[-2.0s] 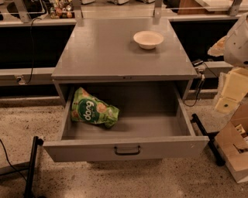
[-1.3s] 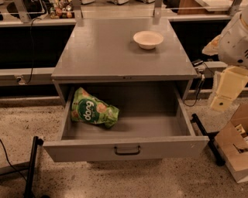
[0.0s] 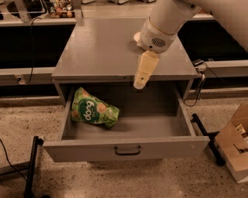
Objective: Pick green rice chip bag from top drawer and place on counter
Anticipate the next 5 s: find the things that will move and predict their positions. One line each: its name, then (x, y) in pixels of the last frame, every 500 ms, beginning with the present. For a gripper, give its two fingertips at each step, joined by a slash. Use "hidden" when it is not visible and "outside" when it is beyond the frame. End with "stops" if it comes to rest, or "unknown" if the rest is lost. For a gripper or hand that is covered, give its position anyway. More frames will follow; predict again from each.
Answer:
robot gripper: (138, 87)/(139, 43) (124, 95)/(130, 56) (109, 99)/(117, 67) (101, 92)/(107, 73) (98, 87)/(104, 76) (98, 88)/(104, 78) (97, 92)/(102, 82) (95, 99)/(99, 90) (93, 103)/(98, 96) (91, 113)/(101, 94) (90, 123)/(109, 89)

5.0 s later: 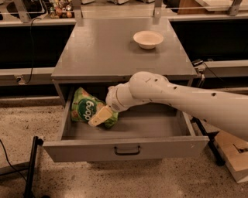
green rice chip bag: (94, 109) (94, 109) (93, 109) (92, 110) (91, 111) (91, 107) (94, 94) (105, 77) (118, 63) (118, 51) (119, 39)
robot gripper: (90, 123)/(109, 89) (93, 121)/(106, 98) (95, 121)/(106, 103) (96, 121)/(105, 106) (96, 117)/(101, 109) (96, 110)/(99, 103) (100, 99)/(102, 91) (112, 81)/(114, 73) (126, 63)/(127, 57) (125, 50)/(127, 44) (125, 36)/(127, 31)

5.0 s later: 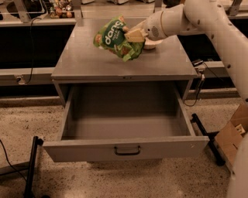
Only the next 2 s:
green rice chip bag: (119, 39) (113, 43) (107, 46) (110, 49) (113, 53)
robot gripper: (125, 36)/(127, 31) (118, 39)/(121, 34) (111, 42)/(114, 38) (107, 44)/(113, 36) (103, 46)/(112, 34)

